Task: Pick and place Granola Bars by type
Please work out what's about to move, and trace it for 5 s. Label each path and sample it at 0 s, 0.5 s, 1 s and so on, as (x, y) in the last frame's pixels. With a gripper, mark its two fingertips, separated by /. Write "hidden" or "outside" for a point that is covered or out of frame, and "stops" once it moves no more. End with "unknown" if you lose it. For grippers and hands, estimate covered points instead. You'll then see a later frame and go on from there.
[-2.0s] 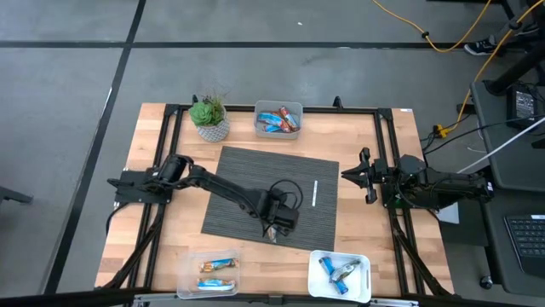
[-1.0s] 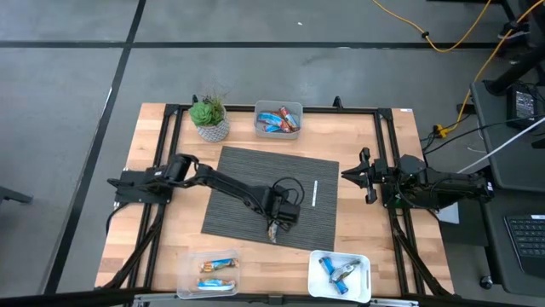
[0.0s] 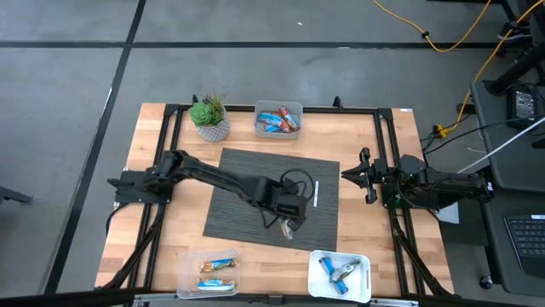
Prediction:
robot's left gripper: (288, 207)/(289, 209) (251, 178)/(252, 179) (244, 183)/(245, 184) (220, 228)/(220, 230) (213, 244)/(213, 246) (202, 267)/(202, 269) (204, 267)/(204, 268) (207, 265)/(207, 267) (207, 263)/(206, 268) (209, 264)/(207, 274) (224, 236)/(226, 249)

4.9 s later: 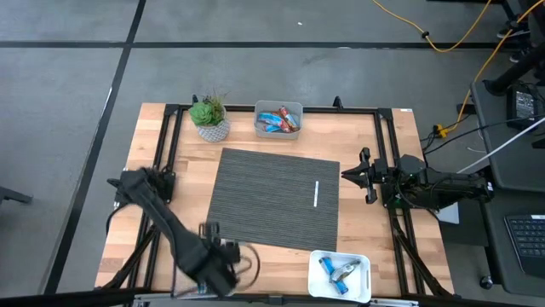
robot's left gripper: (216, 252)/(215, 264) (232, 172)/(236, 184) (189, 103)/(197, 113) (163, 86)/(169, 95) (145, 94)/(148, 101) (170, 160)/(164, 166) (180, 181)/(171, 190) (191, 202)/(182, 212) (208, 202)/(202, 212) stops

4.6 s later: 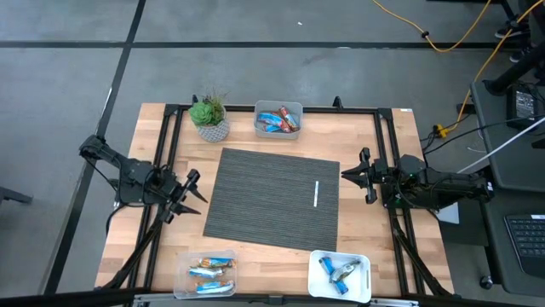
robot's left gripper: (208, 203)/(202, 213) (211, 191)/(206, 202) (215, 157)/(216, 167) (215, 152)/(216, 162) (216, 155)/(217, 165) (216, 158)/(217, 168) (217, 161)/(217, 172) stops

